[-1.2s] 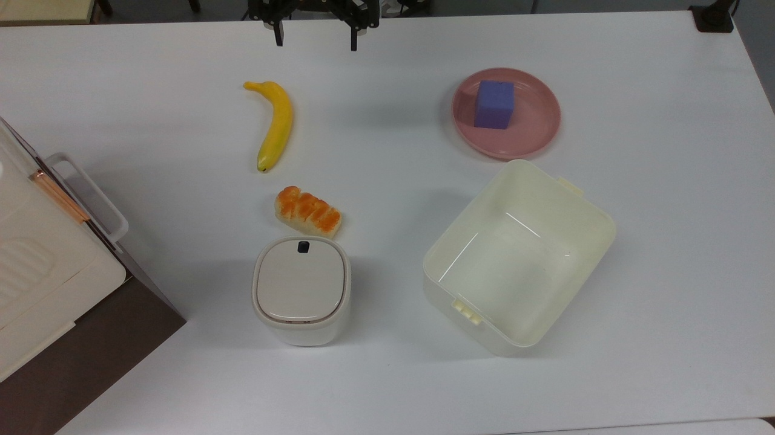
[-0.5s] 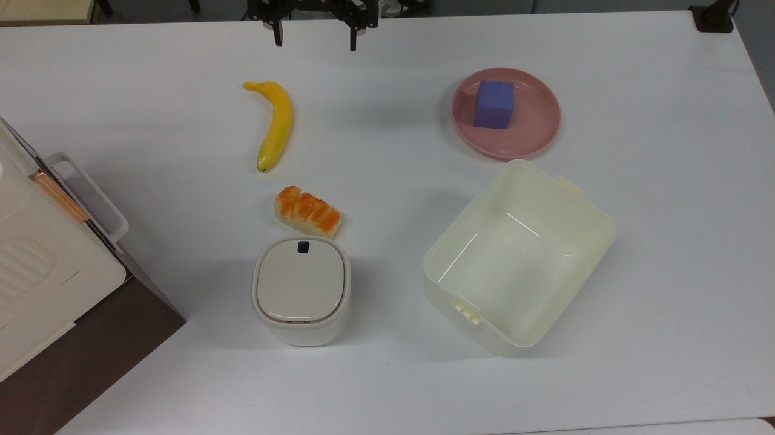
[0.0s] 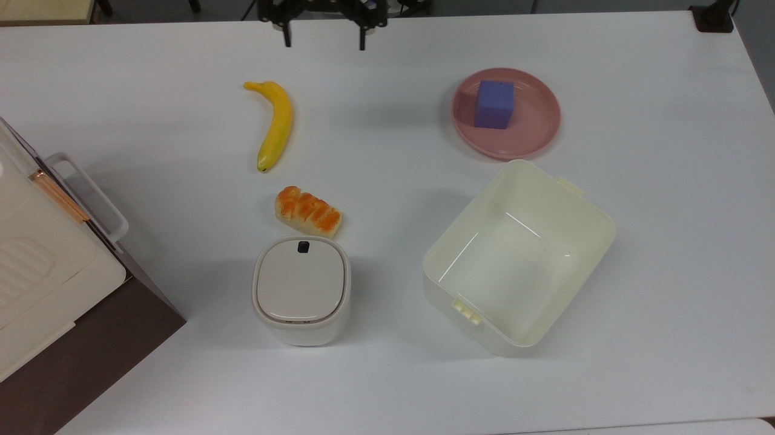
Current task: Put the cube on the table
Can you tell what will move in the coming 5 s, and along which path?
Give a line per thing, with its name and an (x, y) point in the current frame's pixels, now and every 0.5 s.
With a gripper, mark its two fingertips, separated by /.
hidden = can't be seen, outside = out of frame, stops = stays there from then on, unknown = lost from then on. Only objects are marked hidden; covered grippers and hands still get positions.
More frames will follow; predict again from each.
purple cube: (494, 105) (494, 105) (494, 105) (494, 105) (494, 105) (494, 106) (495, 108) (497, 111) (462, 123) (386, 146) (350, 158)
gripper: (295, 42)/(361, 45) (361, 45)/(424, 39) (426, 53)/(480, 39) (455, 83)/(499, 62) (466, 95)/(498, 67) (474, 111)/(497, 82) (480, 115)/(494, 96) (485, 111)/(499, 94) (447, 121)/(465, 106) (361, 139)/(392, 126) (296, 142)/(349, 129)

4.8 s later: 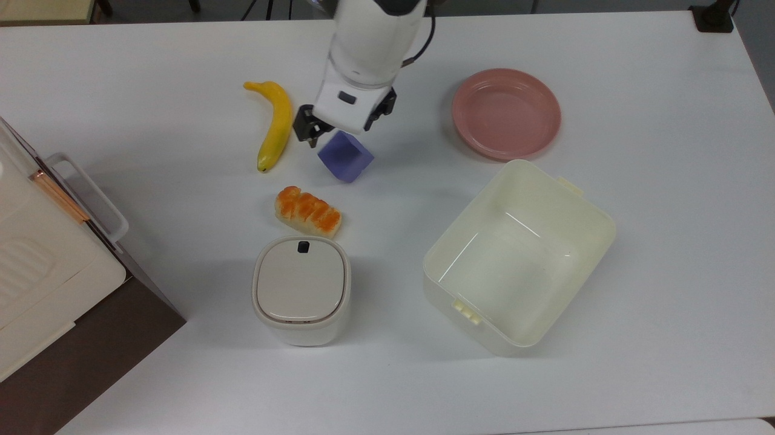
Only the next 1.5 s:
gripper: (314, 142)/(363, 127) (274, 129)/(333, 123) (251, 77)/(315, 83) (268, 65)/(333, 70)

